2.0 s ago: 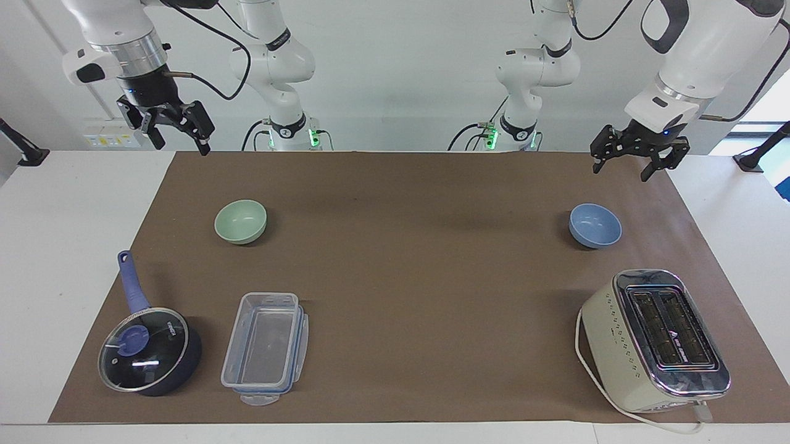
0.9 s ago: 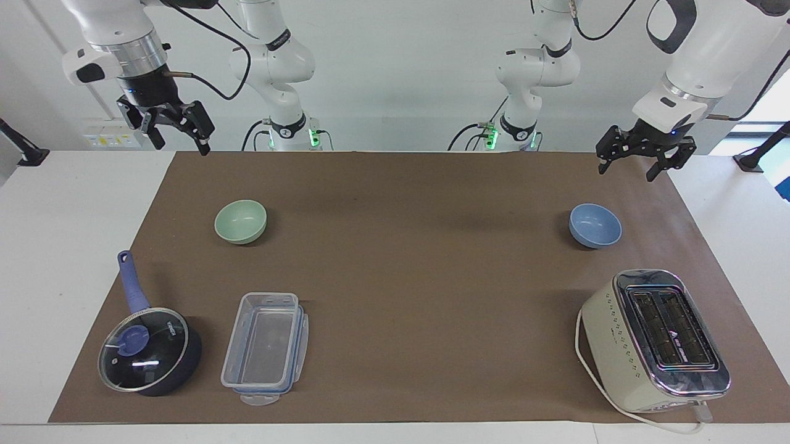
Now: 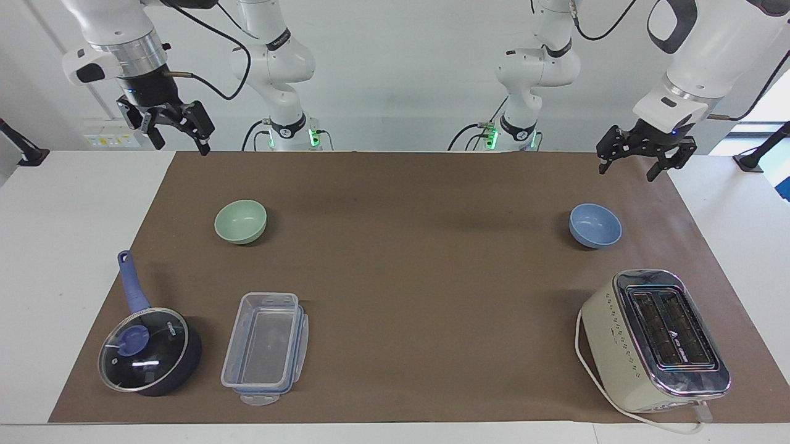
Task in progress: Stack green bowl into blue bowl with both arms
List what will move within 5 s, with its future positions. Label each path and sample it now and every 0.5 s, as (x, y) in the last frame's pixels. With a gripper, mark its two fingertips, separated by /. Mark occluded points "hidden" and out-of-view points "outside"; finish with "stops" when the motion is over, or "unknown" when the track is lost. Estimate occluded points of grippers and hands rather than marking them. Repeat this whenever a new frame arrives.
blue bowl: (595, 226) (595, 226) (595, 226) (595, 226) (595, 226) (595, 226) (595, 226) (595, 226) (595, 226) (589, 219) (558, 211)
robot's left gripper: (605, 171)/(649, 178) (605, 171)/(650, 178) (607, 171)/(651, 177) (607, 171)/(651, 177) (618, 173)/(662, 180) (615, 190)/(654, 197) (626, 202)/(660, 210) (607, 211)/(633, 218) (601, 221)/(616, 224) (609, 223)/(610, 223) (576, 217)/(578, 217)
robot's right gripper: (163, 147)/(205, 153) (163, 147)/(205, 153) (163, 147)/(205, 153) (163, 147)/(205, 153) (163, 147)/(205, 153) (163, 147)/(205, 153) (164, 160)/(207, 164) (173, 181)/(214, 184) (183, 197)/(222, 197) (195, 209)/(232, 209) (196, 212)/(232, 211)

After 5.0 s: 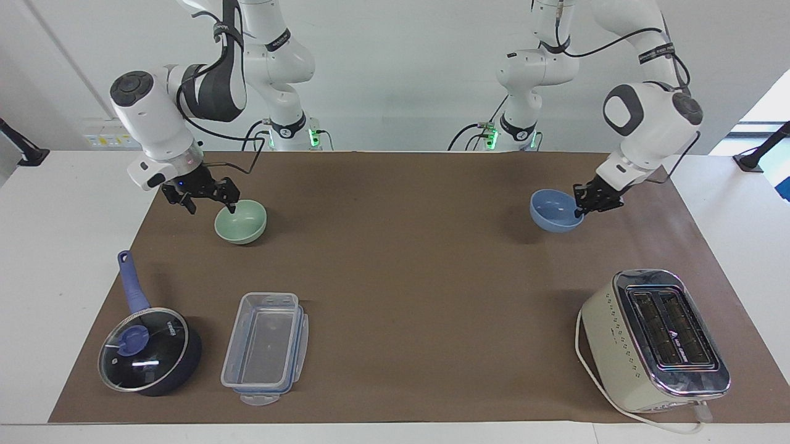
green bowl: (241, 222) (241, 222) (241, 222) (241, 222) (241, 220) (235, 216) (237, 202) (285, 200) (343, 200) (374, 203) (416, 211)
blue bowl: (557, 211) (462, 216) (442, 220) (436, 221) (417, 222) stops
robot's left gripper: (572, 217)/(574, 217) (484, 218)/(485, 218) (463, 222)/(464, 222) (458, 221)/(459, 221) (436, 224)/(438, 224) (432, 224)/(449, 225) (482, 219)/(515, 222) (545, 203)/(585, 209) (592, 183)/(635, 189) (600, 168)/(644, 174) (598, 168)/(642, 174)
robot's right gripper: (196, 212)/(233, 211) (198, 218)/(234, 216) (200, 225)/(233, 222) (211, 227)/(231, 225) (219, 226)/(221, 226) (210, 222)/(212, 222) (208, 209)/(210, 208) (257, 205)/(259, 204) (326, 203)/(328, 202) (386, 208)/(388, 208) (399, 211)/(401, 211)

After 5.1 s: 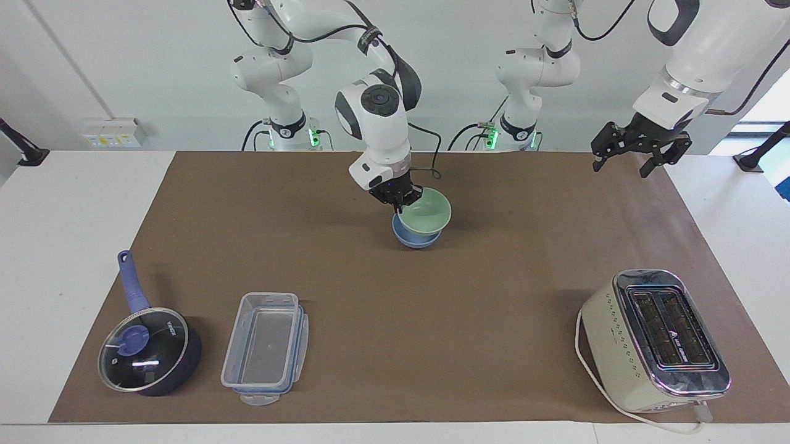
robot's right gripper: (398, 211)/(400, 211) (398, 213)/(400, 213) (398, 211)/(400, 211) (397, 215)/(398, 215) (396, 216)/(400, 216) (392, 216)/(404, 217) (348, 220)/(383, 224) (279, 207)/(317, 212) (222, 173)/(263, 179) (177, 153)/(219, 159) (171, 151)/(214, 157)

